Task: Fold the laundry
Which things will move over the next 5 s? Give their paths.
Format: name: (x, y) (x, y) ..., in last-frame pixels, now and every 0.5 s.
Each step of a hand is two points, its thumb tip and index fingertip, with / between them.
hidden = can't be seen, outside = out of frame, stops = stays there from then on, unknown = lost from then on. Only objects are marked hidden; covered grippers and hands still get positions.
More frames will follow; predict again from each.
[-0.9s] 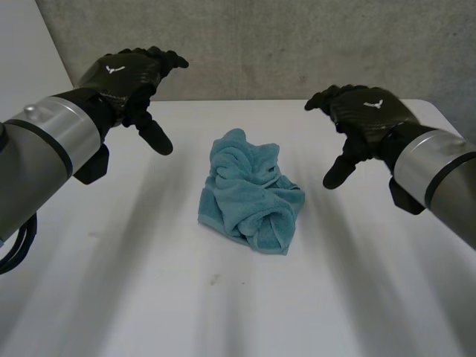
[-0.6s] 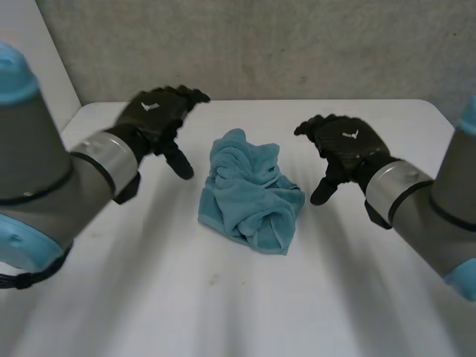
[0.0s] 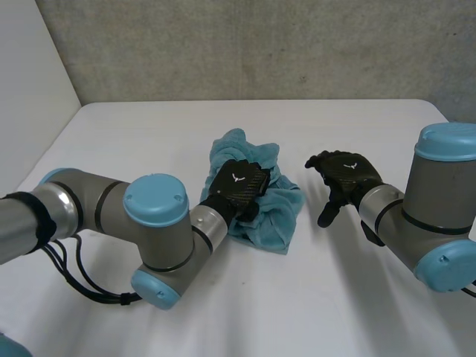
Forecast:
teal towel: (250, 195) (249, 177) (204, 141) (204, 198) (208, 226) (211, 229) (211, 229) (210, 228) (193, 197) (181, 188) (175, 184)
left robot hand: (252, 213)/(266, 181) (213, 134)/(224, 106) (170, 60)/(177, 36) (141, 116)/(147, 96) (125, 175)/(128, 129) (163, 215)/(173, 154) (184, 210)/(196, 175) (162, 193)/(171, 170) (112, 90)/(120, 66) (105, 38)/(102, 17) (97, 31)/(91, 9)
right robot hand: (322, 223)/(307, 165) (295, 219)/(303, 156) (266, 168)/(268, 141) (274, 282)/(243, 227) (306, 269)/(277, 205) (328, 238)/(310, 176) (330, 243)/(313, 183) (331, 243)/(313, 183) (318, 217)/(304, 159) (256, 203)/(247, 148) (232, 180)/(235, 148)

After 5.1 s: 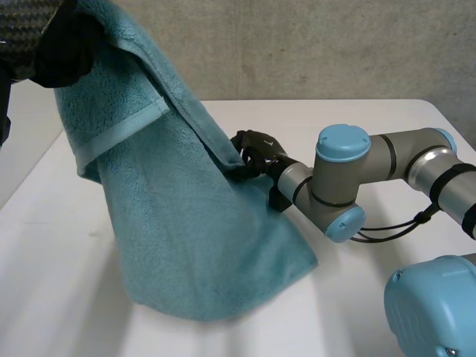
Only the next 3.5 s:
teal towel: (174, 183) (212, 108) (241, 132) (264, 155) (265, 177) (265, 186) stops
left robot hand: (95, 31)/(89, 9) (54, 19)/(59, 1) (101, 74)/(108, 55) (139, 129)/(146, 108) (134, 182)/(142, 160) (133, 209)/(140, 182) (134, 218)/(139, 183) (135, 227)/(139, 185)
right robot hand: (229, 175)/(235, 149) (358, 21)/(356, 4) (362, 73)/(352, 53) (364, 130)/(349, 105) (362, 204)/(347, 163) (372, 228)/(360, 187) (391, 220)/(383, 189) (409, 212)/(405, 191)

